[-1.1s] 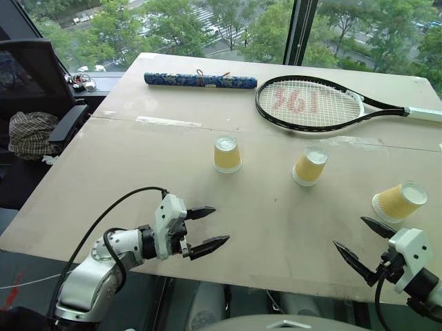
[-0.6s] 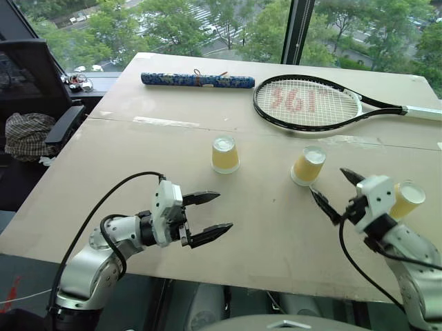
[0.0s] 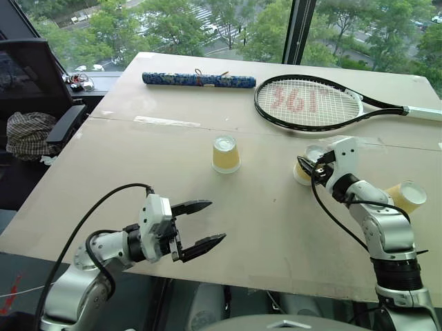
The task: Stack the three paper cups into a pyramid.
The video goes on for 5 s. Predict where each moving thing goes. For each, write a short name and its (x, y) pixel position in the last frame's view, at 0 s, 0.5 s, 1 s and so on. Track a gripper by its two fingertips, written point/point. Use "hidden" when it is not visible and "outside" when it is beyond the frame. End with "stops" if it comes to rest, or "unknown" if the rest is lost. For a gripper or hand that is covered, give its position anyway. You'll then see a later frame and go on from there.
yellow paper cup: (309, 166) (265, 179) (262, 181) (264, 183) stops
yellow paper cup: (399, 202) (399, 202) (399, 202) (399, 202) (399, 202) (349, 198) (300, 194) stops
yellow paper cup: (227, 154) (227, 154) (227, 154) (227, 154) (227, 154) (227, 154) (227, 154) (227, 154) (228, 154) (230, 152) (248, 154)
left gripper: (213, 202)/(227, 234) (189, 216)/(202, 248) (198, 210)/(210, 244) (212, 203)/(221, 240) (224, 199)/(229, 240) (211, 202)/(218, 241) (198, 205)/(207, 241) (192, 201)/(205, 234) (199, 175)/(212, 198) (220, 148)/(232, 162) (243, 145)/(253, 157)
right gripper: (320, 152)/(296, 157) (269, 159)/(247, 181) (310, 168)/(288, 186) (366, 177)/(343, 188) (411, 186)/(385, 193) (361, 181)/(338, 194) (310, 177)/(291, 196) (310, 174)/(289, 201) (321, 179)/(302, 212) (333, 184)/(313, 221) (354, 184)/(331, 220)

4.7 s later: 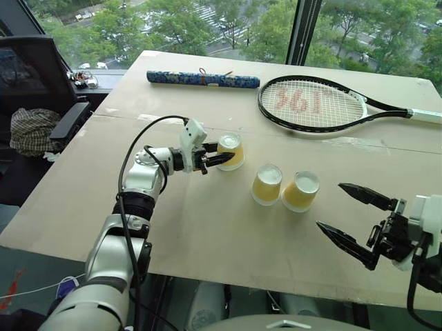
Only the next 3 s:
yellow paper cup: (230, 152) (260, 155) (290, 159) (300, 169) stops
left gripper: (225, 144)/(235, 154) (255, 145)/(265, 159) (285, 147)/(295, 164) (295, 151)/(305, 176) (293, 148)/(303, 177) (267, 158)/(275, 188) (232, 178)/(240, 207)
right gripper: (338, 184)/(316, 221) (365, 184)/(341, 219) (393, 183)/(367, 216) (399, 174)/(381, 211) (390, 175)/(377, 213) (383, 183)/(371, 220) (382, 194)/(368, 230)

